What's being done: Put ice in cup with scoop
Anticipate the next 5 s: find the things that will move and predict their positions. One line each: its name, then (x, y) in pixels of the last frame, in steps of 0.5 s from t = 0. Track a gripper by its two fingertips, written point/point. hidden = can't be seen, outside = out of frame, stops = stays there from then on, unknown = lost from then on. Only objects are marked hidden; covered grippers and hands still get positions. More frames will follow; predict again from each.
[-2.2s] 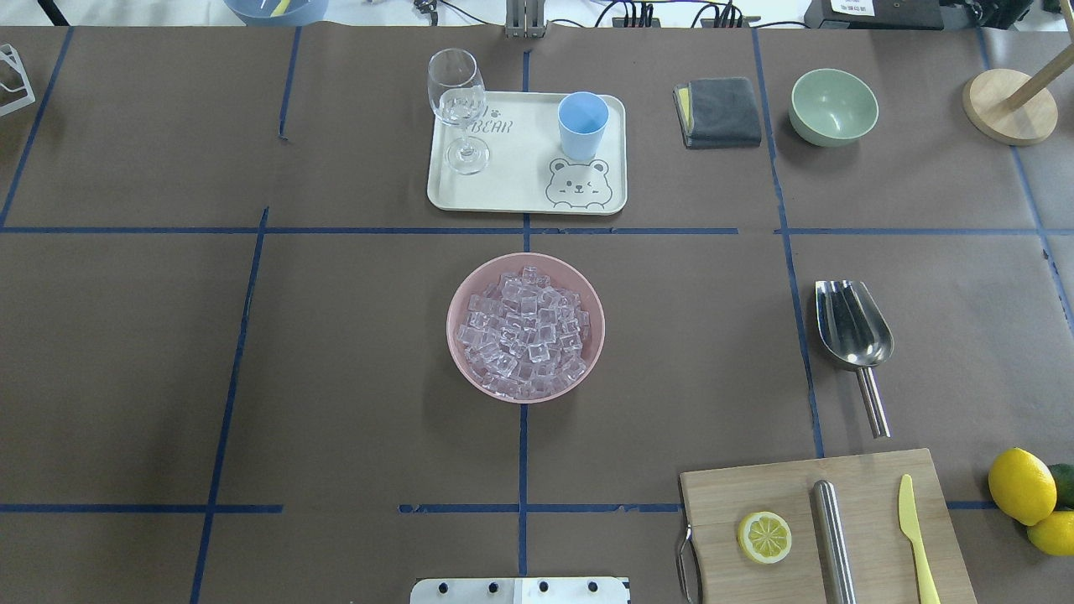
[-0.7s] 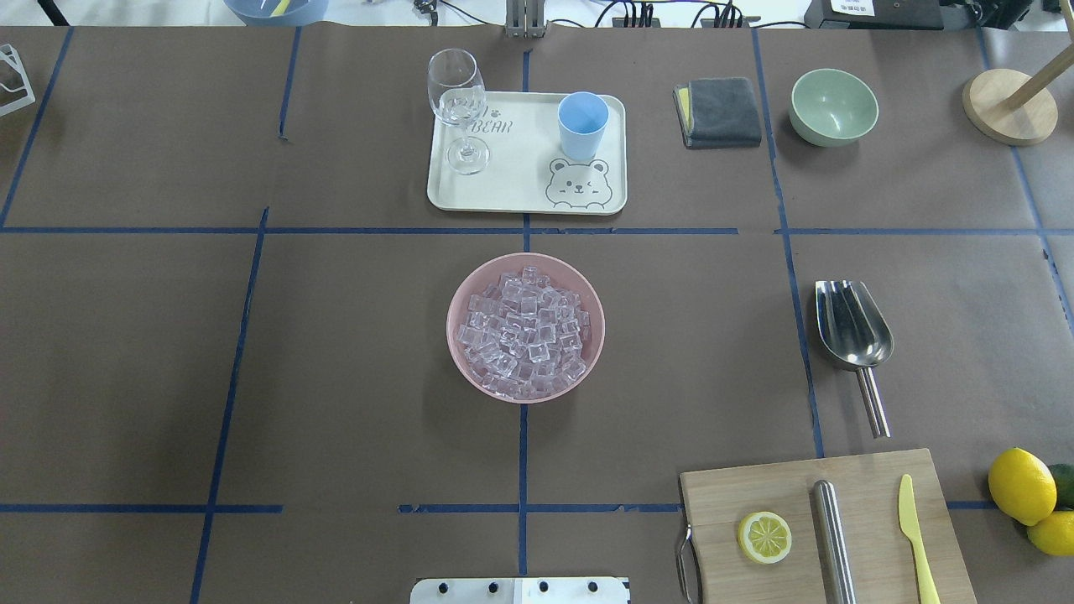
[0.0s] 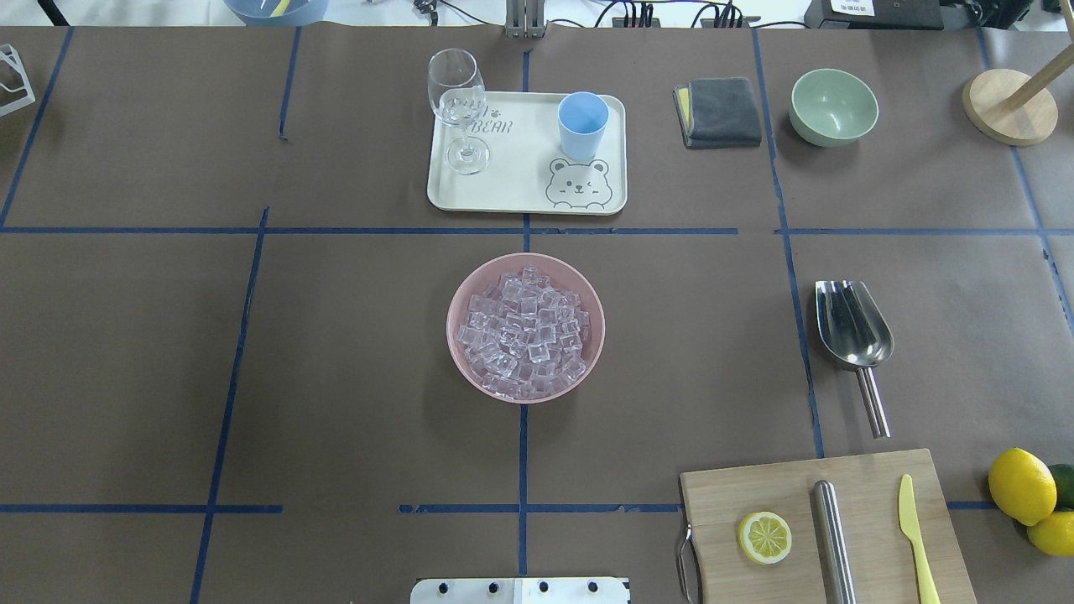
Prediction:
robot's left gripper: outside (89, 147)/(112, 196) (246, 215)/(254, 271) (327, 276)/(326, 333) (383, 291)/(382, 349) (403, 291)/(404, 349) (434, 305)/(437, 363) (458, 323)/(461, 381) stops
robot's right gripper: outside outside outside (994, 239)/(1051, 226) (915, 274)/(979, 269) (859, 332)/(923, 330) (845, 358)/(908, 357) (842, 360)/(906, 359) (839, 363)/(903, 363) (835, 397)/(895, 396) (849, 409)/(887, 408)

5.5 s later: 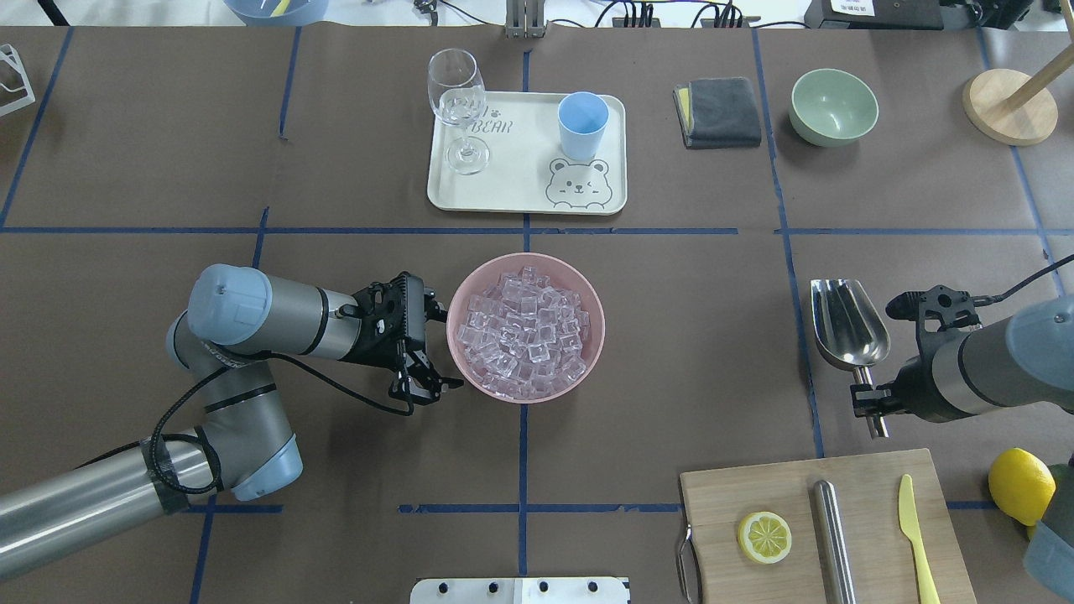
metal ice scoop: (852, 339) (829, 326) (816, 322) (775, 338) (707, 344) (644, 344) (612, 347) (590, 346) (574, 343) (558, 342) (544, 341)
robot's right gripper: (857, 409)/(871, 409) (852, 399)/(866, 395) (864, 393)/(875, 384) (839, 403)/(848, 391) (790, 401)/(798, 385) (724, 381)/(733, 364) (689, 376)/(698, 359) (682, 379)/(689, 361) (670, 374)/(677, 356) (653, 377)/(659, 359) (634, 371)/(640, 354)

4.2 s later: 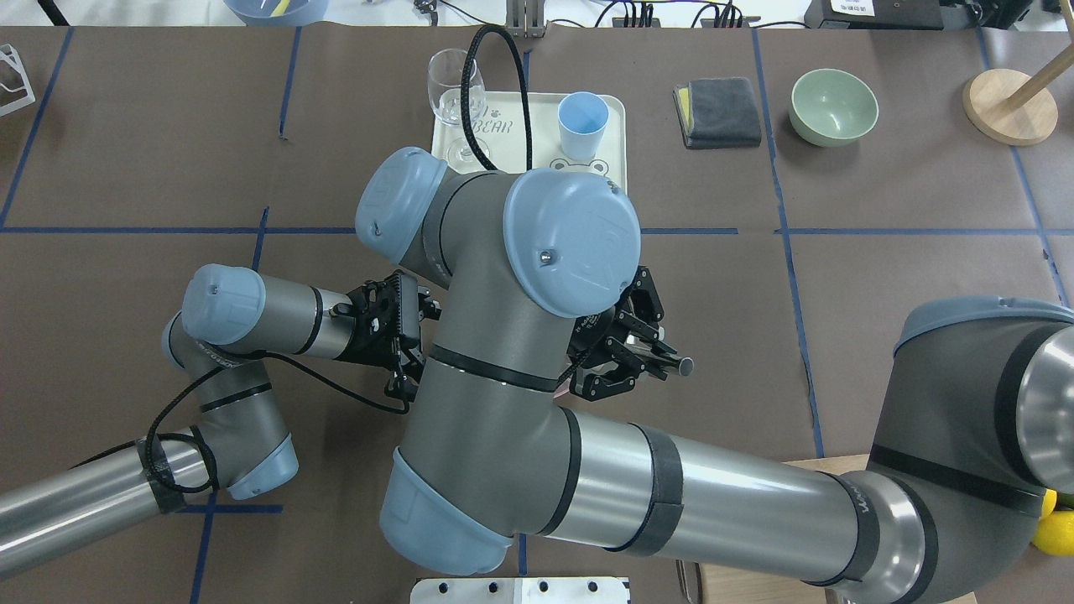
metal ice scoop: (567, 342) (553, 342) (539, 341) (538, 341) (538, 341) (537, 340) (540, 339) (542, 338) (544, 334) (546, 315) (569, 245)
robot's right gripper: (661, 374)/(668, 357) (646, 375)/(652, 358) (628, 372)/(634, 355) (621, 374)/(627, 358) (614, 374)/(620, 358) (624, 377)/(631, 362) (621, 376)/(628, 362) (622, 377)/(630, 363) (626, 379)/(633, 365) (626, 373)/(635, 358) (646, 315)/(658, 302)

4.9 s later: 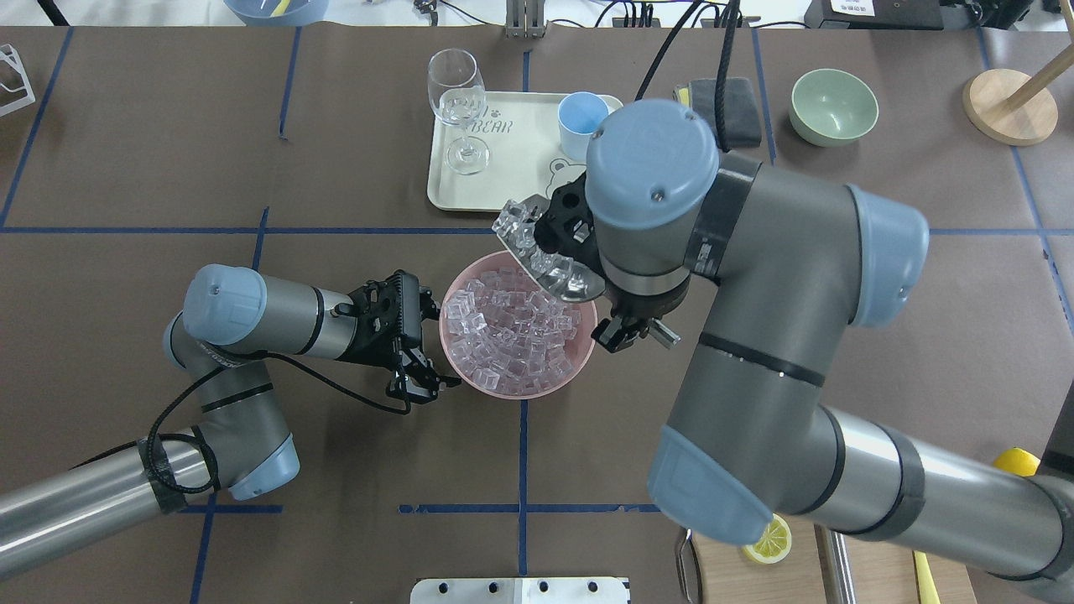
metal ice scoop: (561, 262) (605, 177) (635, 126) (650, 113) hidden hidden hidden hidden hidden (685, 79) (741, 107)
robot's right gripper: (638, 332)/(649, 319) (678, 238)/(690, 227) (697, 173)/(708, 163) (713, 168)/(723, 157) (727, 160)/(737, 148) (735, 154)/(743, 141) (743, 137)/(751, 125) (747, 131)/(755, 118) (745, 130)/(754, 118) (729, 129)/(744, 121) (758, 167)/(776, 162)

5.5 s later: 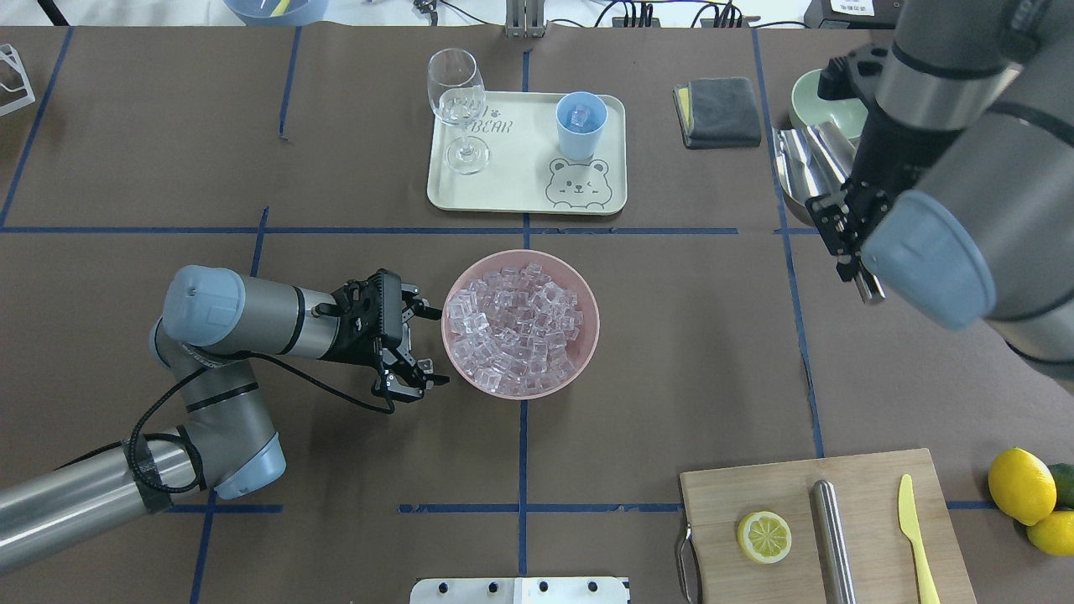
metal ice scoop: (819, 188) (856, 283) (856, 325) (845, 338) stops
robot's left gripper: (443, 320)/(446, 379) (441, 322)/(444, 381) (441, 323)/(444, 382) (442, 324)/(445, 383) (442, 324)/(445, 383) (441, 322)/(444, 381) (440, 317)/(443, 376) (438, 313)/(442, 372) (429, 311)/(434, 369) (368, 253)/(383, 307) (264, 184)/(292, 231)
robot's right gripper: (843, 274)/(862, 272) (872, 376)/(890, 374) (858, 408)/(874, 409) (844, 415)/(859, 416) (826, 412)/(872, 415) (812, 368)/(880, 374) (881, 274)/(949, 272) (1048, 247)/outside outside outside outside

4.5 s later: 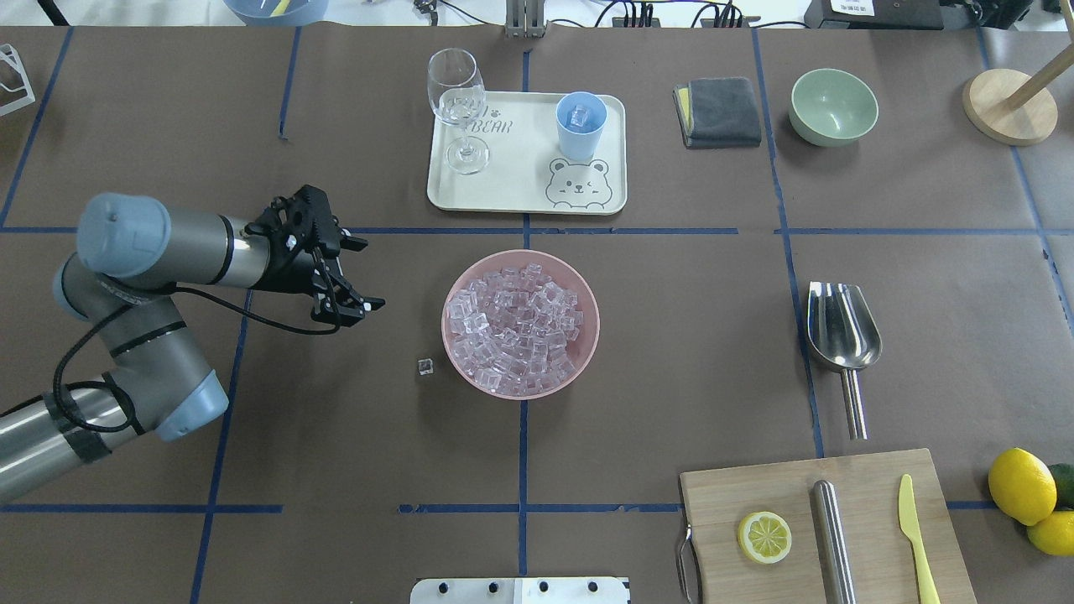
robot's left gripper: (373, 258)/(387, 312) (273, 188)/(300, 236) (78, 133)/(115, 177) outside outside outside outside outside outside outside outside

